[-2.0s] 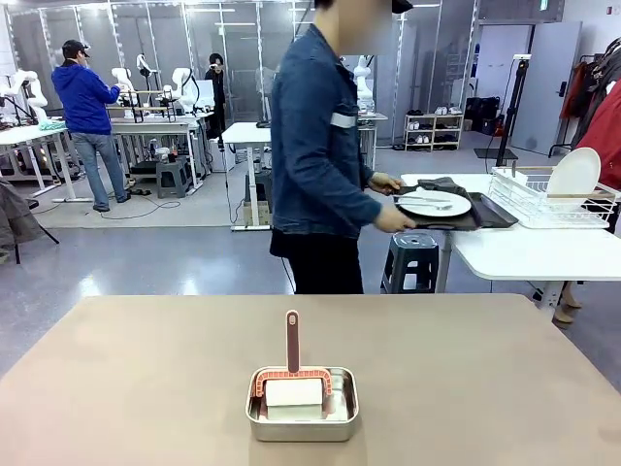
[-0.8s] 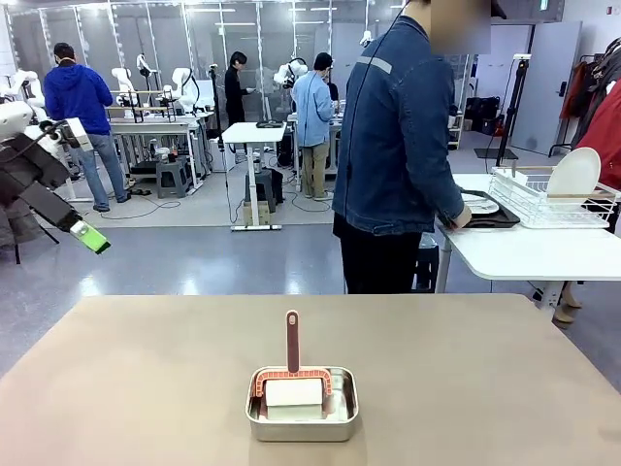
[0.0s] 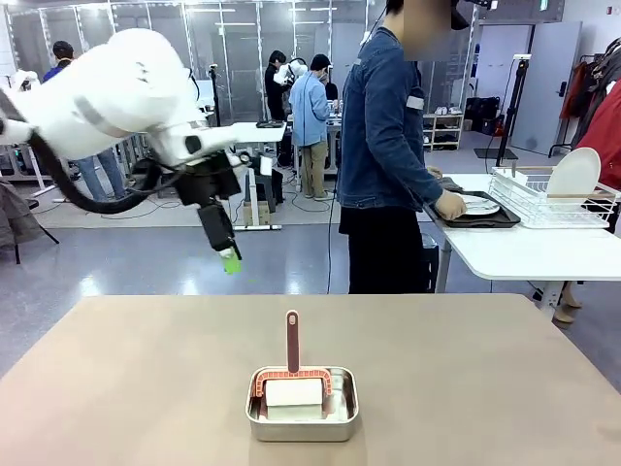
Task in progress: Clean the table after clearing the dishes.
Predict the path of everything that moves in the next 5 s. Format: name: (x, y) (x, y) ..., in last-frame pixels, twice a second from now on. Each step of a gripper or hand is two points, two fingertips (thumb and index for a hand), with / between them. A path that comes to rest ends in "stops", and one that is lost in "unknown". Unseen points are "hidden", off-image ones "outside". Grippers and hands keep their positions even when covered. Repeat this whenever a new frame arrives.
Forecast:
pink lint roller: (293, 375) (293, 375) (293, 375) (293, 375) (293, 375) (293, 376) (293, 375) (287, 353) (250, 288) (202, 307) (206, 304)
dark gray cloth: (439, 184) (437, 184) (433, 183) (430, 175) (466, 158) (466, 158) (464, 158) (462, 145) (458, 168) (465, 148) (429, 158)
silver utensil: (458, 202) (458, 202) (460, 203) (463, 183) (472, 149) (471, 151) (467, 150) (467, 133) (469, 161) (482, 152) (510, 168)
hand on the left: (465, 206)/(462, 213) (470, 201)/(475, 202) (468, 207)/(475, 209) (472, 181)/(468, 187) (461, 158)/(462, 165) (465, 155)/(466, 162) (462, 158)/(463, 165) (461, 158)/(461, 164) (462, 161)/(462, 168) (479, 152)/(481, 158) (506, 161)/(507, 167)
hand on the right: (438, 176)/(442, 178) (433, 183)/(440, 187) (429, 182)/(435, 185) outside (460, 150)/(469, 155) (460, 148)/(470, 153) (457, 149)/(466, 152) (458, 136)/(467, 136) (453, 159)/(462, 165) (461, 141)/(471, 146) outside
robot's left gripper: (233, 271)/(237, 260) (274, 292)/(271, 277) (292, 309)/(288, 292) (296, 329)/(293, 311) (295, 358)/(294, 337) (292, 359)/(291, 346) (292, 356)/(292, 351) (291, 335)/(290, 330) (225, 259)/(220, 259) (188, 288)/(181, 291) (190, 283)/(183, 287)

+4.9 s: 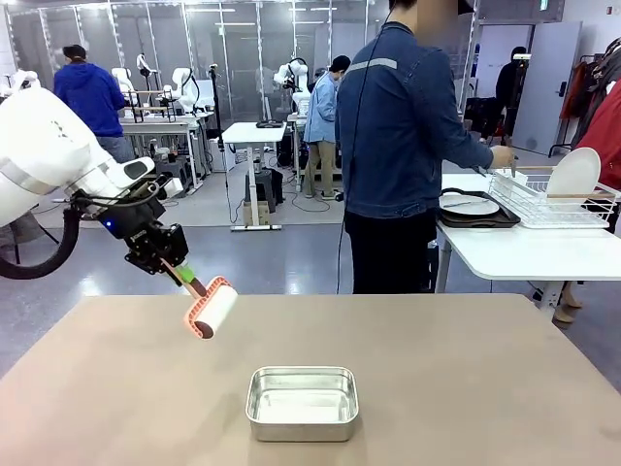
pink lint roller: (204, 300) (215, 320) (206, 334) (188, 346) (136, 349) (86, 347) (59, 330) (49, 315) (47, 318) (47, 321) (113, 294)
dark gray cloth: (430, 157) (428, 162) (441, 165) (455, 166) (467, 163) (456, 172) (440, 168) (429, 168) (426, 169) (425, 169) (424, 176)
silver utensil: (464, 204) (464, 204) (465, 179) (467, 158) (469, 154) (470, 162) (495, 154) (518, 150) (513, 162) (508, 173) (508, 174)
hand on the left: (511, 153)/(513, 160) (483, 190)/(480, 196) (477, 178)/(477, 184) (469, 167)/(471, 173) (457, 163)/(460, 170) (468, 161)/(469, 169) (492, 156)/(493, 163) (513, 149)/(512, 155) (514, 151)/(514, 159) (513, 159)/(512, 168) (488, 206)/(490, 212)
robot's left gripper: (190, 280)/(183, 283) (199, 305)/(193, 310) (192, 321)/(187, 327) (174, 336)/(171, 342) (117, 340)/(113, 347) (64, 339)/(59, 345) (27, 324)/(20, 328) (31, 286)/(23, 290) (28, 302)/(20, 306) (28, 301)/(20, 304) (90, 272)/(86, 271)

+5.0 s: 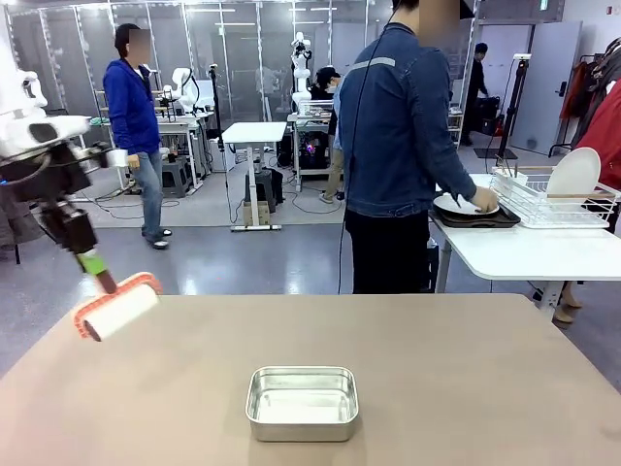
pink lint roller: (113, 294) (172, 347) (240, 339) (286, 334) (296, 339) (301, 353) (300, 375) stops
white plate: (467, 205) (467, 203) (467, 191) (466, 183) (465, 182) (463, 183) (464, 183) (482, 175) (542, 151) (551, 171) (562, 179)
dark gray cloth: (424, 176) (426, 183) (457, 185) (475, 184) (473, 177) (471, 169) (475, 172) (442, 179) (426, 175) (422, 177) (419, 179)
hand on the left: (488, 206)/(490, 212) (478, 209)/(480, 217) (470, 191)/(470, 199) (465, 178)/(463, 187) (464, 176)/(462, 185) (462, 176)/(460, 186) (464, 178)/(461, 187) (485, 171)/(483, 181) (539, 152)/(536, 161) (561, 157)/(564, 162) (579, 161)/(586, 162)
hand on the right: outside outside outside (467, 177)/(481, 181) (463, 172)/(474, 176) (462, 165)/(470, 168) (459, 162)/(468, 166) outside outside outside outside
robot's left gripper: (90, 272)/(86, 271) (157, 318)/(161, 312) (234, 324)/(239, 317) (286, 312)/(289, 306) (291, 310)/(293, 304) (302, 337)/(304, 331) (299, 356)/(300, 350) (299, 354)/(301, 343) (300, 341)/(302, 323) (300, 331)/(302, 312) (299, 331)/(301, 311)

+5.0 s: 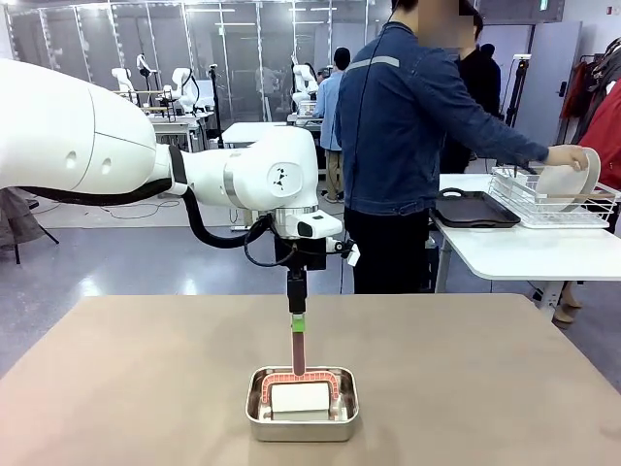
dark gray cloth: (419, 179) (432, 183) (443, 186) stops
hand on the left: (579, 161)/(586, 162) (475, 228)/(467, 241) (399, 243)/(387, 249) (410, 246)/(398, 252) (416, 239)/(404, 247) (386, 244)/(375, 251) (311, 256)/(305, 264) (298, 261)/(294, 270) (286, 266)/(282, 276) (276, 271)/(273, 282) (267, 276)/(264, 286)
hand on the right: outside outside (445, 186)/(460, 186) outside outside outside (388, 242)/(390, 249) (386, 258)/(390, 266) (385, 275)/(389, 283) (381, 285)/(386, 294) (372, 285)/(377, 295)
robot's left gripper: (299, 331)/(301, 311) (299, 331)/(301, 311) (299, 331)/(301, 311) (263, 255)/(263, 247) (111, 235)/(120, 243) outside outside stops

